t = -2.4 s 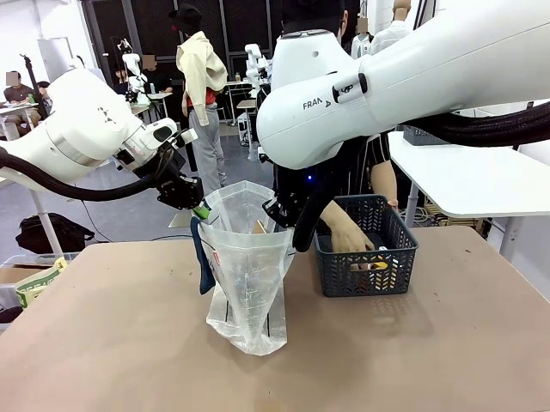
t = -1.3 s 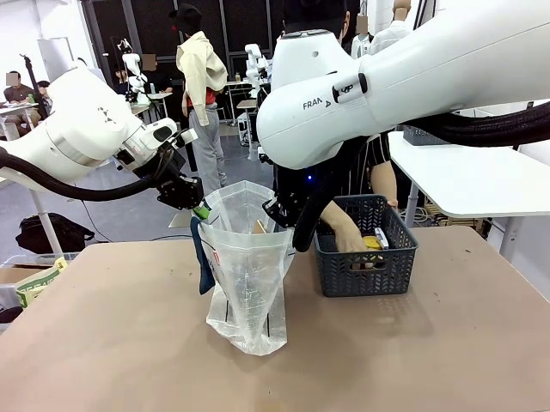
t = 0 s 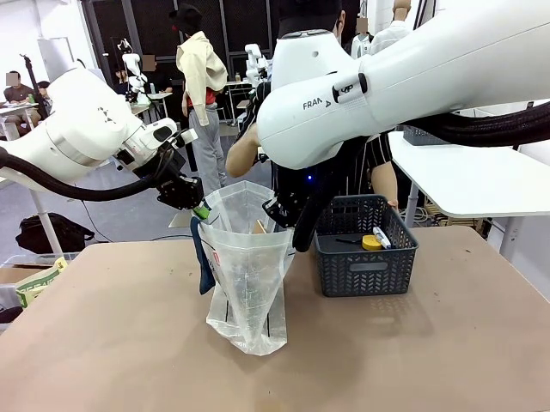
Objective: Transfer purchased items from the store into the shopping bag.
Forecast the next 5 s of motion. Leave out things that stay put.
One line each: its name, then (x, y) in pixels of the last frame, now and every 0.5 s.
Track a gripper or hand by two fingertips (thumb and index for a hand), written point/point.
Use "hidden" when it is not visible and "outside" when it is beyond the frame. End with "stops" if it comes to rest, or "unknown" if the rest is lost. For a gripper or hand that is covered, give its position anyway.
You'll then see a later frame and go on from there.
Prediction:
yellow tape roll: (371, 243) (371, 243) (371, 243) (371, 243) (371, 243) (342, 223) (292, 190) (258, 189) (251, 243) (250, 282) (249, 282)
white and blue marker: (382, 238) (382, 238) (382, 238) (381, 238) (379, 239) (344, 219) (287, 184) (245, 185) (233, 219) hidden hidden
black pen: (350, 241) (350, 241) (350, 241) (350, 241) (350, 241) (326, 222) (285, 189) (253, 191) (241, 223) hidden hidden
small beige and black item: hidden (253, 190) (249, 277) (250, 288) (250, 288) (250, 288) (250, 288) (250, 288) (250, 290) (250, 294) hidden
hand on the left: (279, 157)/(273, 163) (252, 171)/(238, 183) (262, 202)/(236, 215) (304, 194)/(299, 207) (359, 222)/(352, 236) (349, 214)/(341, 229) (295, 180)/(286, 197) (260, 180)/(249, 197) (258, 196)/(243, 210) (272, 182)/(259, 194) (298, 198)/(297, 221)
robot's right gripper: (295, 238)/(294, 238) (295, 238)/(294, 238) (295, 238)/(294, 238) (295, 238)/(294, 238) (295, 238)/(294, 238) (295, 238)/(294, 238) (295, 238)/(294, 238) (295, 238)/(294, 238) (295, 238)/(294, 238) (295, 238)/(294, 238) (276, 234)/(275, 234)

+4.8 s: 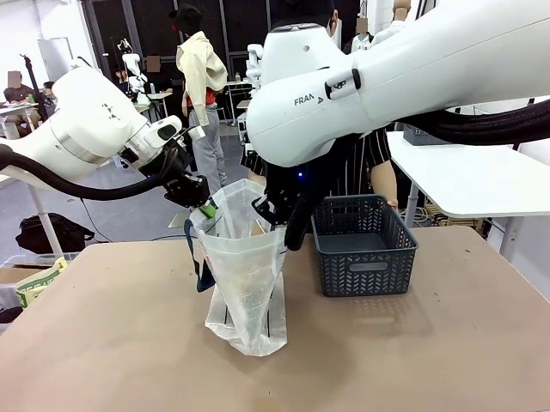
translucent printed shopping bag: (243, 270) (244, 274) (242, 277) (241, 279) (240, 280) (237, 279) stops
dark gray plastic basket: (364, 245) (364, 245) (356, 219) (348, 202) (348, 186) (382, 165) (418, 150) (447, 152) (466, 157) (483, 164) (494, 168)
yellow tape roll: (249, 282) hidden hidden hidden hidden hidden hidden hidden hidden hidden (234, 296)
hand on the left: (290, 193)/(285, 208) (309, 204)/(314, 240) (306, 179)/(309, 215) (299, 168)/(305, 195) (302, 161)/(310, 179) (353, 161)/(358, 173) (408, 151)/(412, 161) (426, 144)/(442, 155) (445, 150)/(463, 162) (464, 161)/(482, 172) (476, 167)/(493, 179)
hand on the right: (388, 203)/(399, 218) (388, 202)/(399, 218) (383, 178)/(394, 194) outside outside outside outside (409, 140)/(424, 147) (421, 144)/(435, 151) (437, 149)/(449, 157) (446, 152)/(458, 160)
robot's left gripper: (213, 216)/(212, 216) (224, 212)/(224, 212) (226, 212)/(226, 212) (229, 212)/(228, 212) (230, 212)/(230, 212) (230, 211)/(229, 212) (227, 207)/(227, 215) (228, 202)/(231, 214) (232, 202)/(233, 213) (240, 205)/(237, 215) (240, 211)/(238, 215)
robot's right gripper: (286, 236)/(285, 236) (263, 236)/(262, 236) (247, 236)/(246, 236) (233, 241)/(232, 241) (221, 249)/(221, 250) (214, 252)/(214, 253) (213, 252)/(212, 252) (212, 249)/(211, 249) (211, 252)/(211, 252) stops

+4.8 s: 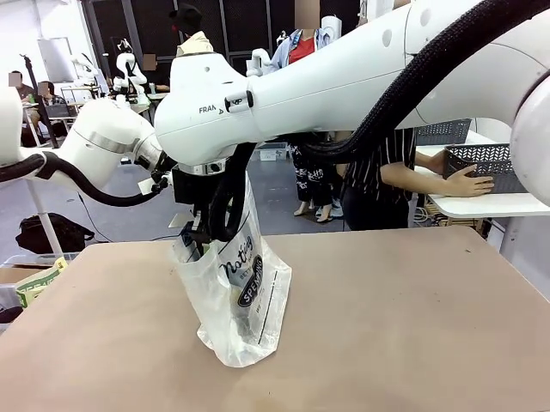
translucent printed shopping bag: (234, 280) (234, 280) (234, 280) (234, 280) (234, 280) (233, 279) (229, 273) (215, 262) (143, 261) (77, 267) (62, 273)
dark gray plastic basket: (436, 130) (436, 130) (436, 130) (436, 130) (436, 130) (436, 130) (436, 131) (438, 133) (452, 139) (464, 148) (468, 152)
hand on the right: (446, 152)/(458, 161) (446, 151)/(458, 160) (445, 150)/(458, 160) (445, 149)/(458, 160) outside outside outside (429, 124)/(425, 139) (442, 127)/(437, 143) (450, 135)/(443, 152) (449, 139)/(440, 157)
robot's left gripper: (240, 209)/(237, 216) (239, 213)/(239, 214) (240, 213)/(240, 213) (239, 211)/(238, 212) (238, 212)/(238, 212) (239, 211)/(239, 211) (240, 210)/(239, 211) (207, 194)/(207, 194) (137, 189)/(136, 190) (69, 192)/(68, 192) (56, 200)/(52, 201)
robot's right gripper: (210, 254)/(210, 254) (211, 253)/(210, 254) (213, 246)/(208, 250) (239, 218)/(220, 233) (340, 172)/(307, 186) (498, 173)/(451, 178) (536, 213)/(486, 208) (538, 208)/(488, 203) stops

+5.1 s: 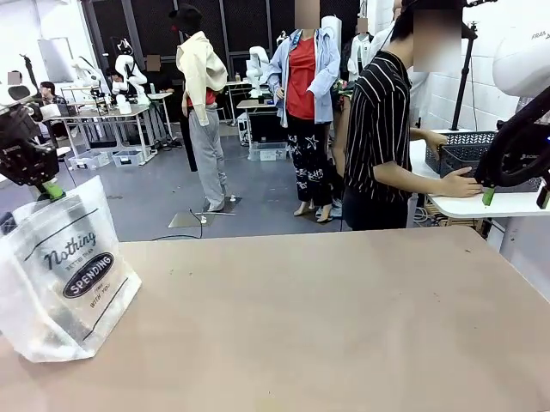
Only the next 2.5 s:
hand on the right: (448, 140)/(439, 158) (425, 148)/(426, 155) (426, 154)/(426, 162) (427, 161)/(425, 169) (428, 166)/(426, 175) (432, 167)/(432, 176)
robot's left gripper: (57, 197)/(51, 199) (66, 161)/(43, 165) (131, 132)/(97, 128) (214, 167)/(186, 164) (241, 185)/(214, 185) (245, 205)/(219, 206)

